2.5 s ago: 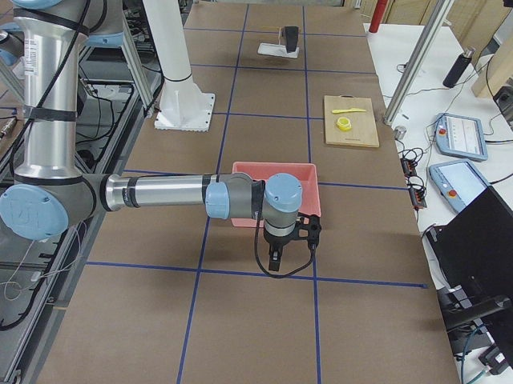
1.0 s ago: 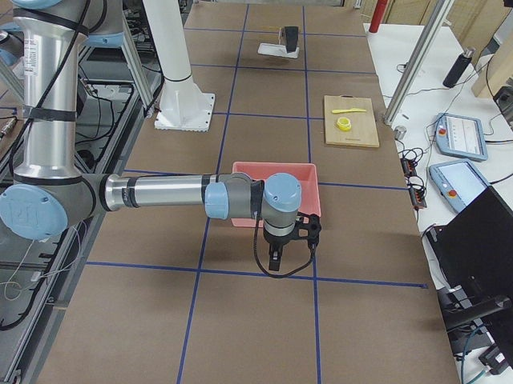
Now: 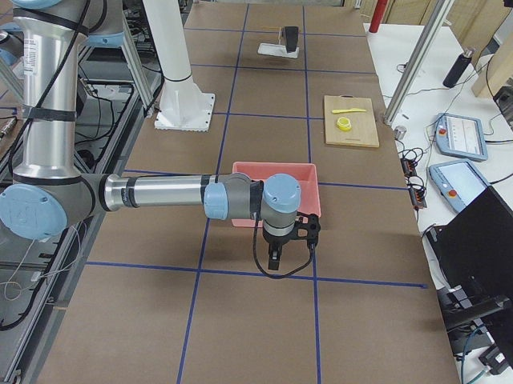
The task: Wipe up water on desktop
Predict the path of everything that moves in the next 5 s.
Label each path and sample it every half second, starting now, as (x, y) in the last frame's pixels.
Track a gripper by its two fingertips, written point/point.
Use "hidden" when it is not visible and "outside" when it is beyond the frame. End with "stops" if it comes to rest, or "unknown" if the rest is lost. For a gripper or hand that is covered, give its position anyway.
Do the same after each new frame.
robot's left gripper: outside outside outside outside outside (299, 0)/(301, 4) (296, 13)/(298, 16) (295, 21)/(296, 24) (296, 24)/(297, 27) (296, 27)/(296, 30) (297, 30)/(297, 31)
robot's right gripper: (276, 236)/(274, 264) (278, 234)/(276, 262) (278, 233)/(276, 260) (288, 224)/(287, 252) (289, 225)/(289, 252) (288, 228)/(287, 256) (287, 225)/(286, 253) stops

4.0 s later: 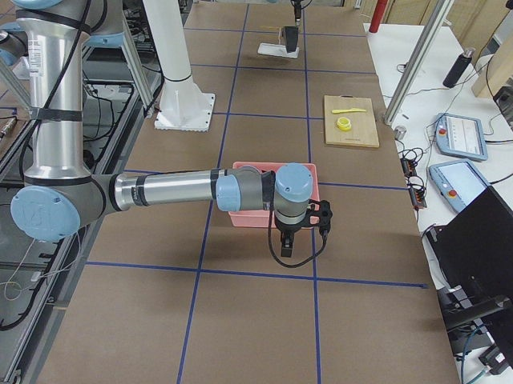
grey and pink cloth: (290, 38) (290, 38) (290, 38) (290, 38) (290, 36) (292, 29) (296, 14) (301, 23) (307, 34) (308, 44) (305, 55)
robot's left gripper: (296, 24)/(297, 27) (296, 27)/(296, 30) (297, 30)/(297, 31) (296, 31)/(297, 31) (296, 31)/(296, 31) (298, 23)/(298, 23) (302, 7)/(302, 7) (313, 2)/(314, 1) (315, 22)/(316, 22) (315, 34)/(316, 34) (313, 45)/(314, 45)
robot's right gripper: (287, 223)/(286, 251) (287, 223)/(285, 251) (287, 223)/(286, 251) (287, 223)/(286, 251) (287, 222)/(286, 249) (289, 219)/(287, 247) (292, 215)/(293, 243) (304, 197)/(309, 223) (319, 140)/(327, 163) (309, 110)/(321, 128) (299, 89)/(312, 104)

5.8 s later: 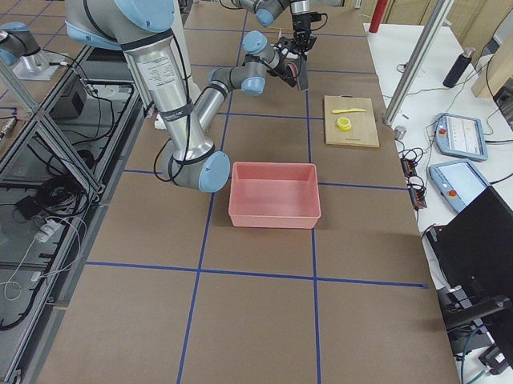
grey and pink cloth: (300, 73) (299, 80) (297, 83) (296, 86) (294, 88) (293, 91) (293, 97) (297, 111) (301, 126) (303, 139) (291, 145)
robot's left gripper: (304, 62)/(304, 62) (302, 70)/(303, 70) (300, 73)/(300, 73) (298, 74)/(299, 74) (297, 75)/(297, 75) (296, 75)/(300, 75) (292, 67)/(306, 67) (293, 48)/(306, 49) (298, 30)/(308, 33) (303, 17)/(309, 23) (305, 14)/(311, 21)
robot's right gripper: (281, 74)/(294, 86) (279, 75)/(292, 86) (279, 75)/(292, 86) (283, 79)/(289, 84) (285, 80)/(288, 82) (286, 82)/(287, 82) (290, 88)/(290, 88) (295, 101)/(295, 102) (302, 118)/(302, 118) (301, 130)/(302, 130) (284, 137)/(284, 138)

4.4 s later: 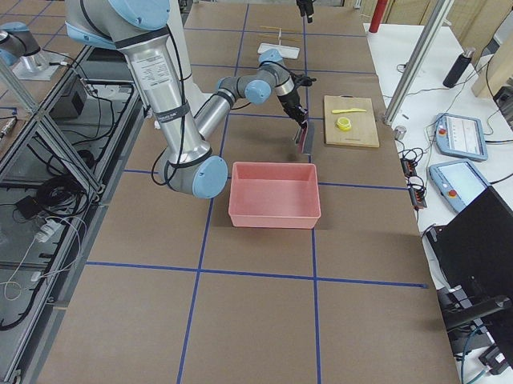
grey and pink cloth: (305, 138) (293, 144) (277, 142) (260, 136) (254, 134) (255, 135) (272, 143) (284, 149) (290, 150) (291, 150) (271, 147)
robot's right gripper: (303, 128)/(303, 128) (287, 136)/(287, 136) (270, 137)/(271, 138) (253, 125)/(253, 126) (242, 112)/(242, 113) (259, 129)/(259, 129) (284, 141)/(284, 142) (295, 145)/(295, 146) (306, 147)/(306, 147) (290, 138)/(291, 139) (260, 132)/(260, 132)

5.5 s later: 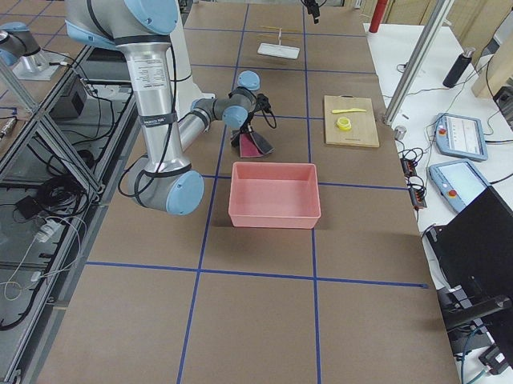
grey and pink cloth: (252, 144) (272, 147) (292, 149) (311, 139) (323, 122) (305, 139) (287, 156) (277, 171) (271, 186) (265, 198) hidden
robot's left gripper: (310, 15)/(315, 24) (310, 16)/(316, 24) (310, 16)/(316, 24) (310, 16)/(315, 24) (310, 15)/(315, 24) (308, 14)/(314, 23) (307, 14)/(312, 22) (307, 14)/(312, 22) (307, 12)/(312, 20) outside/(312, 1) outside
robot's right gripper: (242, 132)/(243, 133) (269, 139)/(269, 139) (295, 142)/(295, 142) (312, 127)/(312, 127) (327, 103)/(327, 104) (320, 110)/(320, 111) (287, 137)/(287, 138) (274, 154)/(275, 159) (275, 163)/(277, 186) (283, 187)/(283, 210) (282, 203)/(281, 226)

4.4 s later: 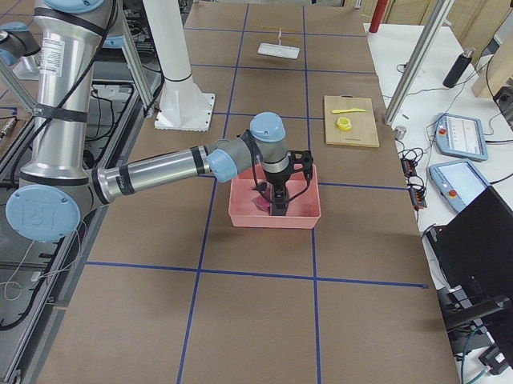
robot's left gripper: outside/(313, 5) outside outside outside outside outside stops
robot's right gripper: (283, 184)/(283, 207) (281, 199)/(281, 223) (286, 220)/(287, 245) (283, 228)/(282, 256) (279, 225)/(275, 252) (275, 228)/(271, 256) (273, 234)/(269, 262) stops

